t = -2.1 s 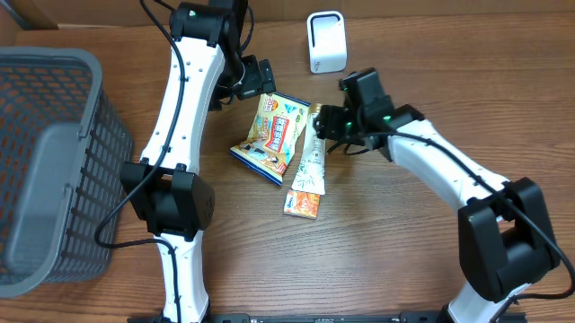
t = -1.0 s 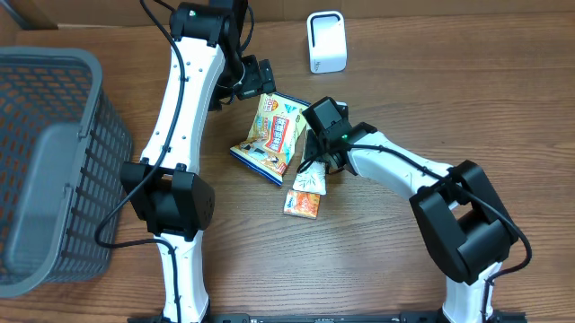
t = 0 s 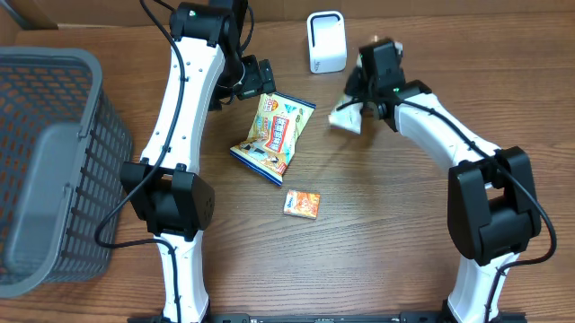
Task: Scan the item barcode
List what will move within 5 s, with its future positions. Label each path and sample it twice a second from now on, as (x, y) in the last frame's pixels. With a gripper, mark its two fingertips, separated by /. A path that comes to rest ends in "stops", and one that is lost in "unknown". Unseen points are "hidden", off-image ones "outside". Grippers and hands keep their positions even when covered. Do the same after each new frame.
white tube with gold cap: (361, 90) (346, 27) (346, 38) (387, 33) (468, 82) (550, 130) (570, 156) stops
robot's left gripper: (224, 108)/(267, 94) (224, 108)/(267, 94) (224, 108)/(267, 94) (224, 108)/(267, 94) (224, 108)/(267, 94) (224, 108)/(267, 94) (224, 108)/(267, 94) (224, 108)/(267, 94) (224, 108)/(267, 94) (226, 104)/(268, 89) (223, 136)/(263, 126)
robot's right gripper: (357, 73)/(359, 74) (351, 16)/(353, 17) (350, 30)/(352, 31) (406, 20)/(408, 21) (573, 81)/(573, 83) outside outside outside (443, 54)/(464, 71) (369, 77)/(399, 91) (365, 83)/(396, 98)

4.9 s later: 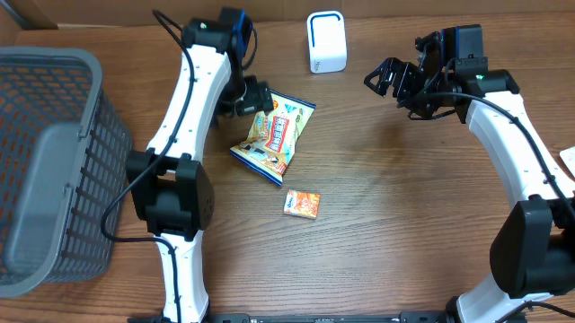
yellow snack bag: (273, 137) (276, 135) (304, 149) (317, 152) (321, 143) (321, 143) (318, 139) (309, 129) (301, 126) stops
robot's left gripper: (222, 128)/(263, 117) (241, 151)/(270, 146) (290, 173)/(290, 173) (296, 159)/(303, 159) (249, 144)/(280, 140) (270, 153)/(302, 145) (297, 163)/(311, 160) (296, 164)/(296, 164) (262, 113)/(262, 113) (225, 114)/(260, 108) (211, 116)/(250, 105)
robot's right gripper: (365, 83)/(396, 98) (366, 83)/(397, 98) (366, 84)/(397, 99) (365, 88)/(396, 102) (354, 94)/(386, 107) (337, 100)/(373, 108) (351, 98)/(387, 109) (352, 98)/(388, 109) (355, 98)/(391, 109) (342, 95)/(376, 109) (306, 123)/(334, 145)

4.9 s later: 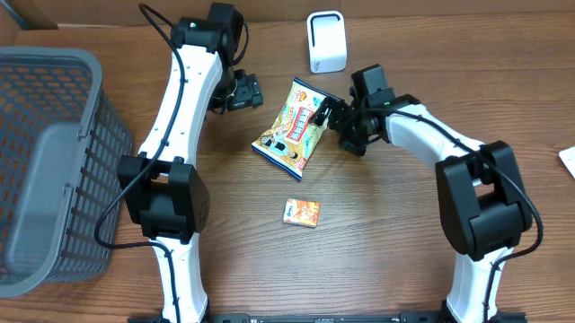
yellow snack bag: (299, 127) (299, 127) (294, 123) (333, 132) (371, 142) (433, 136) (490, 139) (455, 139) (408, 136) (362, 144) (341, 139)
robot's left gripper: (209, 118)/(250, 106) (226, 112)/(244, 106) (240, 131)/(254, 126) (245, 128)/(260, 123) (244, 129)/(262, 123) (244, 129)/(262, 123) (243, 129)/(263, 124) (242, 129)/(263, 124) (295, 125)/(295, 125) (317, 122)/(340, 121) (300, 112)/(329, 109)
robot's right gripper: (309, 123)/(338, 144) (294, 125)/(321, 149) (299, 127)/(312, 140) (310, 135)/(311, 136) (379, 145)/(380, 145) (458, 146)/(459, 146) (499, 148)/(500, 148) (463, 147)/(463, 147) (413, 143)/(414, 143) (371, 151)/(372, 151) (353, 144)/(353, 144)

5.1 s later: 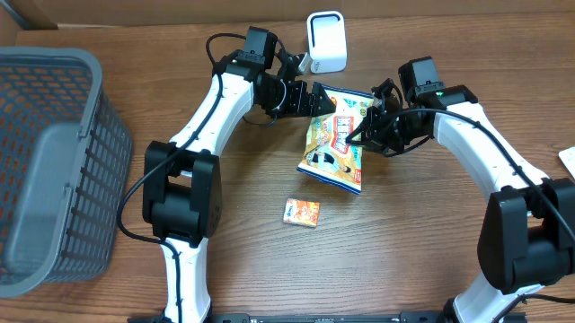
yellow snack bag: (338, 137) (334, 137) (323, 145) (312, 153) (314, 153) (314, 153) (317, 148) (331, 127) (334, 126) (317, 142) (276, 162)
robot's left gripper: (304, 111)/(332, 108) (324, 109)/(324, 109) (296, 115)/(296, 115) (262, 110)/(268, 107) (211, 121)/(231, 107) (208, 124)/(234, 106) stops
robot's right gripper: (349, 143)/(350, 143) (342, 142)/(349, 145) (351, 128)/(384, 133) (310, 149)/(349, 128) (284, 180)/(315, 149) (284, 205)/(305, 170) (303, 183)/(328, 152) (316, 161)/(341, 140) (330, 153)/(330, 153) (292, 141)/(292, 141) (274, 135)/(274, 135)

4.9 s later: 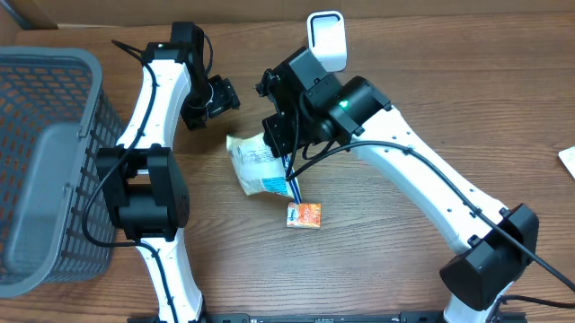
yellow snack bag: (263, 164) (329, 153) (368, 151) (368, 151) (351, 156) (343, 156) (335, 155) (328, 156) (327, 141) (335, 130) (340, 130)
robot's left gripper: (207, 124)/(235, 109) (207, 124)/(235, 108) (207, 124)/(235, 108) (208, 124)/(235, 108) (219, 123)/(246, 110) (252, 124)/(276, 115) (304, 126)/(310, 126) (292, 145)/(292, 145) (271, 148)/(272, 148) (253, 133)/(254, 133) (236, 132)/(275, 122)
robot's right gripper: (268, 142)/(268, 142) (350, 127)/(350, 127) (395, 119)/(430, 134) (400, 134)/(410, 140) (348, 143)/(353, 145) (327, 140)/(333, 143) (353, 123)/(368, 128) (341, 158)/(350, 160) (336, 169)/(346, 172) (347, 140)/(360, 144) (356, 106)/(391, 116)

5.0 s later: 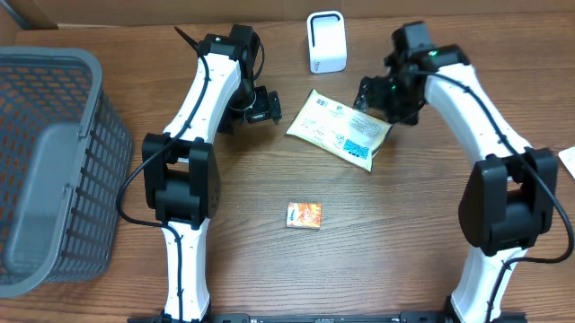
yellow snack bag: (340, 130) (340, 130) (340, 130) (337, 137) (334, 143) (334, 143) (334, 143) (333, 144) stops
robot's left gripper: (236, 132)/(275, 122) (238, 130)/(276, 120) (238, 130)/(276, 120) (238, 130)/(276, 120) (255, 130)/(293, 120) (290, 130)/(325, 121) (304, 139)/(333, 125) (306, 137)/(327, 127) stops
robot's right gripper: (356, 106)/(391, 116) (380, 99)/(413, 114) (340, 101)/(372, 103) (333, 126)/(364, 131) (339, 120)/(371, 129) (357, 117)/(390, 129) (347, 125)/(375, 140) (330, 130)/(359, 147) (364, 122)/(382, 134) (356, 132)/(358, 133) (343, 135)/(345, 137)

